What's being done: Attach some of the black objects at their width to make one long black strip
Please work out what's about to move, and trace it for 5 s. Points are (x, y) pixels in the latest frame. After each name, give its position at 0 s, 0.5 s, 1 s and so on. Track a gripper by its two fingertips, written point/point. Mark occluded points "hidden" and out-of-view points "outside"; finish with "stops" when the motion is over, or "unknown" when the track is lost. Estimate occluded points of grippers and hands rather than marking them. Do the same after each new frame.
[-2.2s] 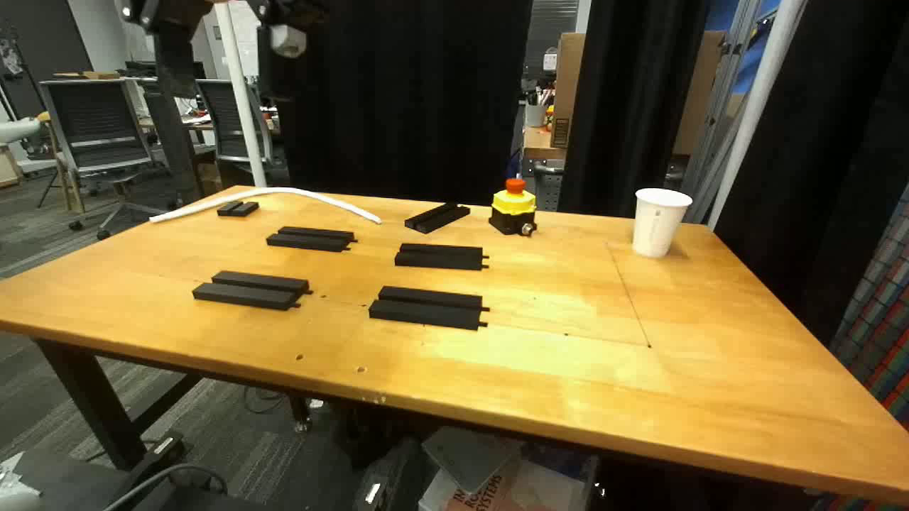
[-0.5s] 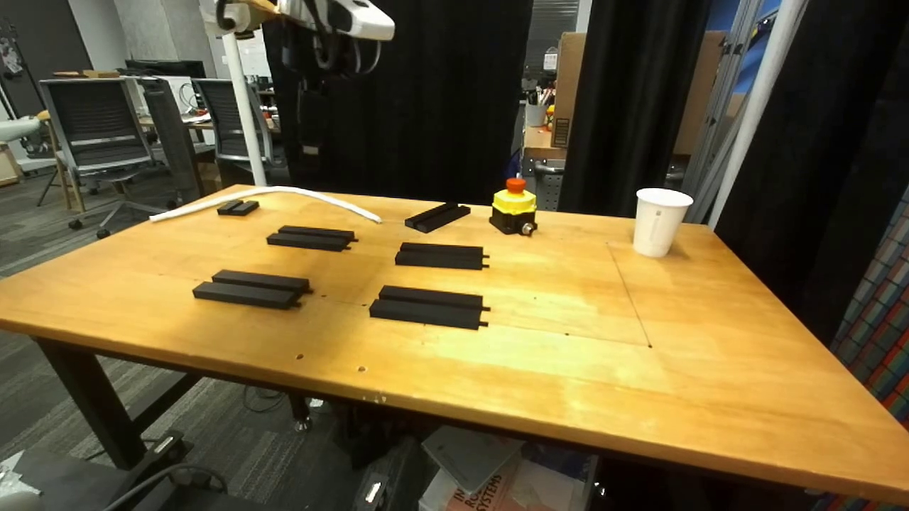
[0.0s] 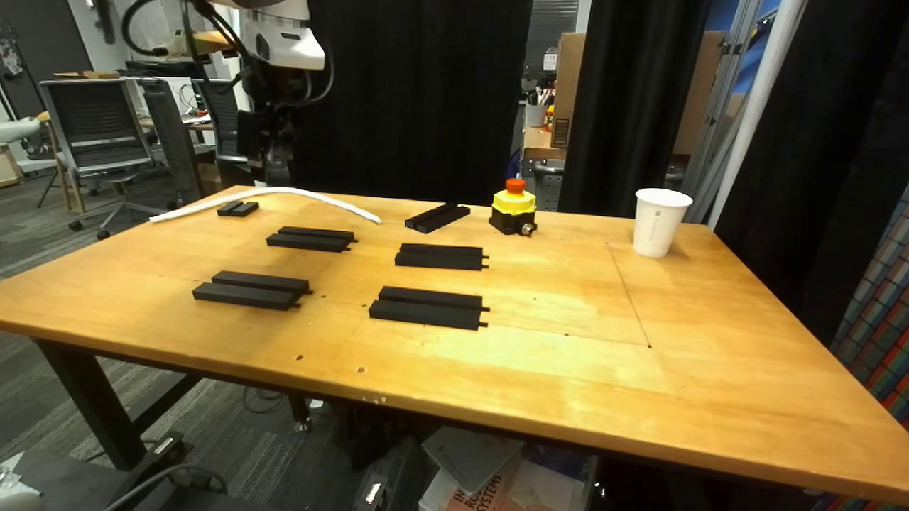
black grooved track piece: (428, 307) (428, 307) (428, 307) (428, 307) (428, 307) (426, 306) (422, 305) (417, 304) (412, 304) stops
gripper: (260, 179)/(286, 159) (282, 198)/(315, 178) (358, 247)/(379, 218) (372, 263)/(381, 233) (392, 276)/(403, 244) (398, 297)/(411, 267) (397, 309)/(414, 281) (393, 308)/(414, 280) (376, 306)/(402, 281) (363, 305)/(396, 281) (366, 301)/(398, 276)

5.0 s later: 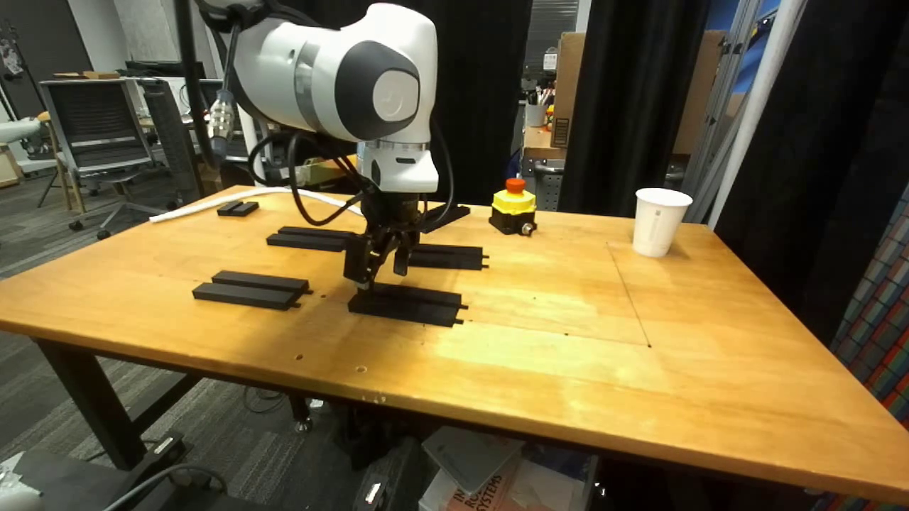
black grooved track piece: (406, 304) (406, 304) (406, 304) (403, 292) (392, 258) (352, 187) (320, 160) (291, 159) (273, 178) (252, 201) (227, 208)
gripper: (366, 301)/(398, 276) (372, 308)/(400, 280) (376, 317)/(400, 287) (385, 310)/(398, 286) (373, 273)/(382, 250) (328, 195)/(337, 178) (310, 165)/(322, 150) (267, 157)/(283, 145) (261, 184)/(276, 170) (233, 207)/(250, 191) (201, 211)/(222, 196)

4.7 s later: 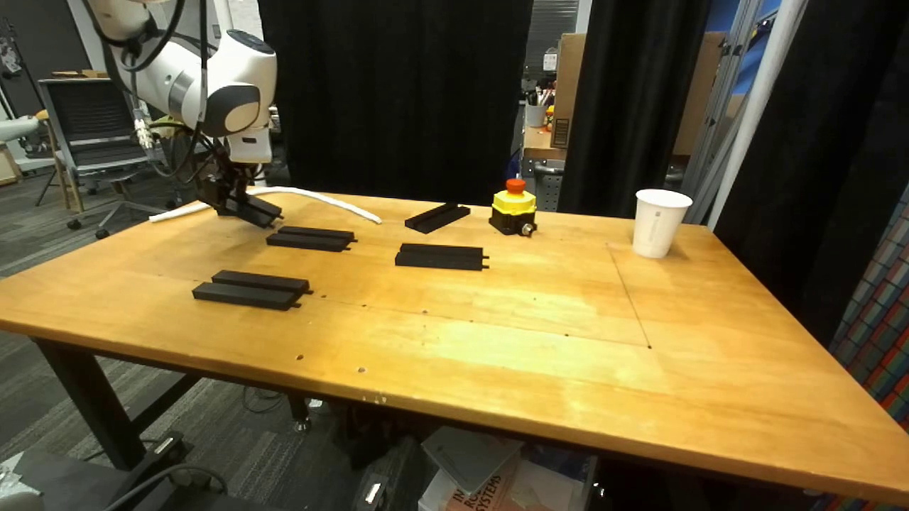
black grooved track piece: (241, 206) (222, 209) (232, 222) (245, 231) (254, 235) stops
black grooved track piece: (311, 238) (311, 238) (312, 238) (322, 240) (331, 242) stops
gripper: (220, 209)/(239, 194) (196, 211)/(219, 197) (207, 226)/(231, 212) (223, 238)/(246, 223) (238, 237)/(261, 218) (240, 218)/(265, 196) (255, 205)/(280, 188) (287, 208)/(313, 196) (305, 222)/(329, 210) (301, 237)/(328, 226) (295, 241)/(323, 230)

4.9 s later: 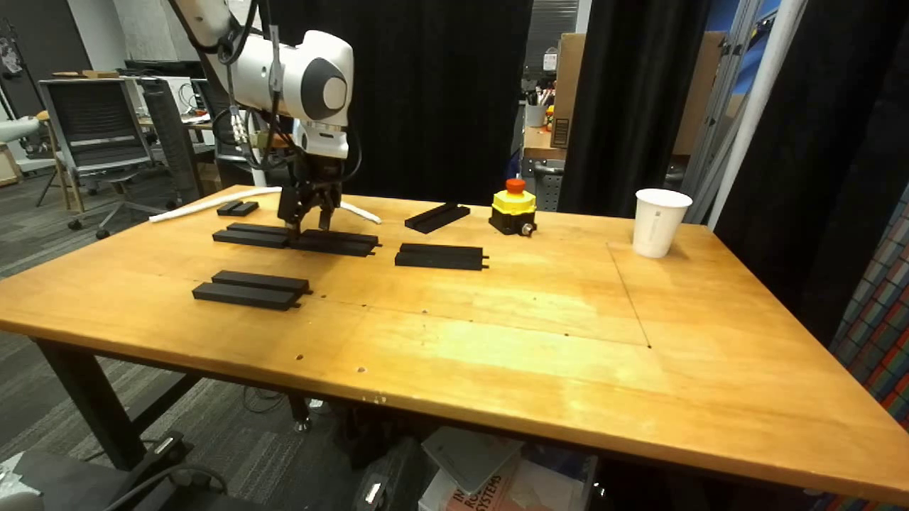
black grooved track piece: (334, 243) (334, 243) (334, 243) (335, 242) (333, 241) (329, 241) (327, 240) (327, 238) (324, 236) (318, 233) (309, 234)
gripper: (294, 240)/(323, 229) (299, 246)/(328, 235) (305, 246)/(329, 236) (308, 244)/(328, 235) (308, 244)/(328, 235) (301, 244)/(321, 234) (301, 244)/(319, 233) (303, 245)/(318, 231) (301, 244)/(316, 229) (298, 237)/(313, 222) (276, 240)/(293, 227)

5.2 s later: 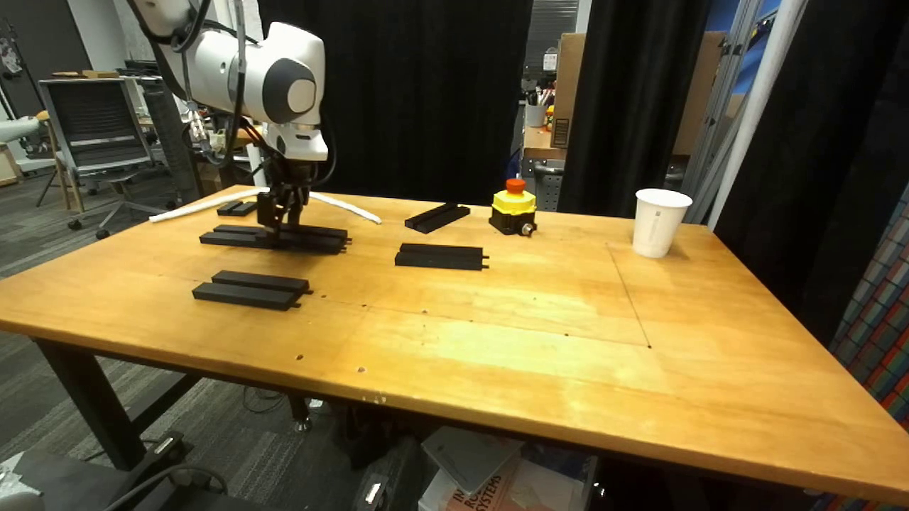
black grooved track piece: (304, 236) (309, 232) (312, 230) (314, 229) (317, 233) (320, 237) (322, 241) (322, 240) (322, 239) (315, 240) (309, 241)
gripper: (274, 241)/(292, 228) (280, 237)/(298, 225) (284, 237)/(302, 225) (286, 232)/(304, 221) (291, 239)/(309, 228) (293, 242)/(311, 231) (295, 245)/(313, 234) (296, 242)/(313, 231) (295, 243)/(313, 231) (286, 244)/(305, 233) (278, 244)/(298, 234)

